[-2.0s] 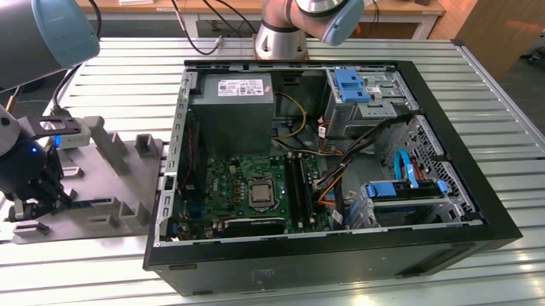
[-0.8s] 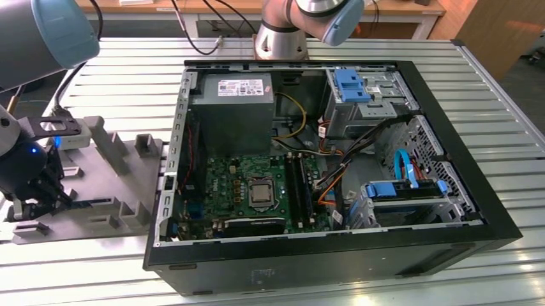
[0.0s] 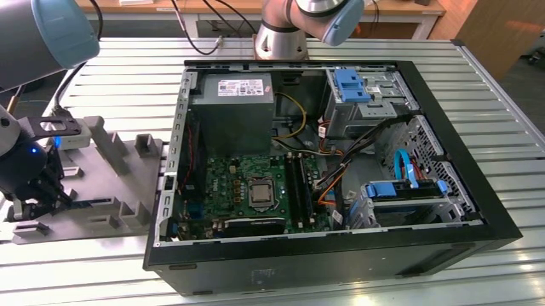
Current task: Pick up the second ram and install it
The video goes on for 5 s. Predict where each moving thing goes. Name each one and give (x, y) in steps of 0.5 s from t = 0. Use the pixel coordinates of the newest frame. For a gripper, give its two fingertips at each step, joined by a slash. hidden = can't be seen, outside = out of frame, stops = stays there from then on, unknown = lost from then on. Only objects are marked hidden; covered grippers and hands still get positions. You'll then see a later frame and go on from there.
blue RAM stick: (72, 206) (72, 206) (72, 206) (72, 206) (72, 206) (71, 204) (71, 204) (70, 203) (67, 201) (63, 198) (56, 191)
gripper: (68, 208)/(67, 209) (68, 208)/(68, 209) (68, 208)/(68, 209) (68, 208)/(68, 209) (68, 207)/(67, 209) (67, 206)/(66, 208) (66, 206)/(66, 208) (66, 206)/(65, 207) (63, 203)/(62, 205) (58, 199)/(58, 201) (52, 193)/(51, 195)

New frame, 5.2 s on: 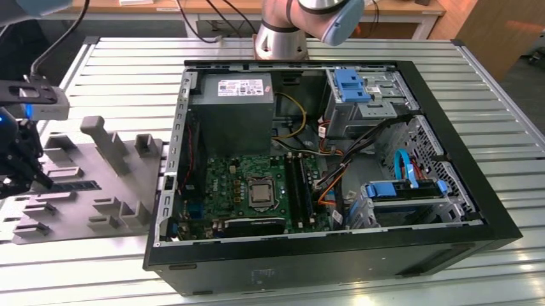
blue RAM stick: (54, 188) (46, 181) (37, 173) (28, 164) (18, 155) (8, 146) (3, 140) (1, 137) (0, 133) (10, 133) (24, 132)
gripper: (48, 191)/(48, 193) (40, 184)/(39, 186) (31, 176)/(30, 178) (21, 168)/(20, 170) (11, 159)/(10, 161) outside outside outside outside outside (15, 134)/(14, 136)

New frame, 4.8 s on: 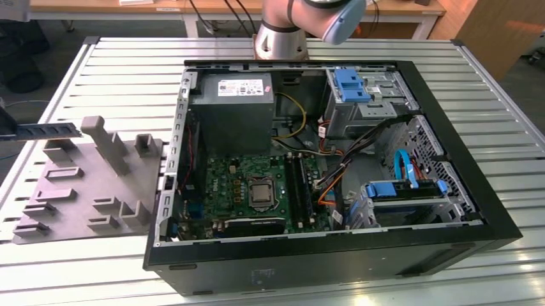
blue RAM stick: (18, 133) (34, 132) (50, 131) (66, 131) (81, 130) (97, 130) (113, 129) (131, 129) (149, 128) (167, 128) (186, 127)
gripper: (9, 134)/(8, 136) (26, 134)/(25, 136) (42, 133)/(41, 135) (59, 132)/(58, 134) (74, 132)/(74, 134) (89, 131)/(89, 133) (106, 131)/(106, 133) (124, 130)/(124, 132) (142, 129)/(142, 131) (161, 129)/(161, 131) (180, 128)/(179, 130)

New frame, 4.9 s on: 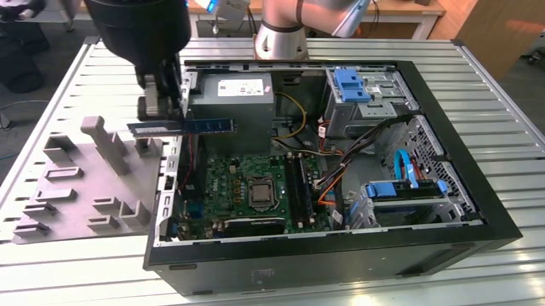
blue RAM stick: (182, 128) (200, 127) (217, 127) (230, 127) (241, 126) (252, 126) (263, 126) (267, 128) (266, 133) (266, 137) (266, 141)
gripper: (176, 128)/(176, 130) (194, 128)/(194, 130) (212, 127)/(212, 129) (230, 127)/(230, 128) (247, 126)/(248, 128) (263, 125)/(263, 127) (263, 125)/(264, 127) (263, 128)/(264, 130) (263, 132)/(264, 134) (263, 136)/(263, 138) (263, 141)/(263, 142)

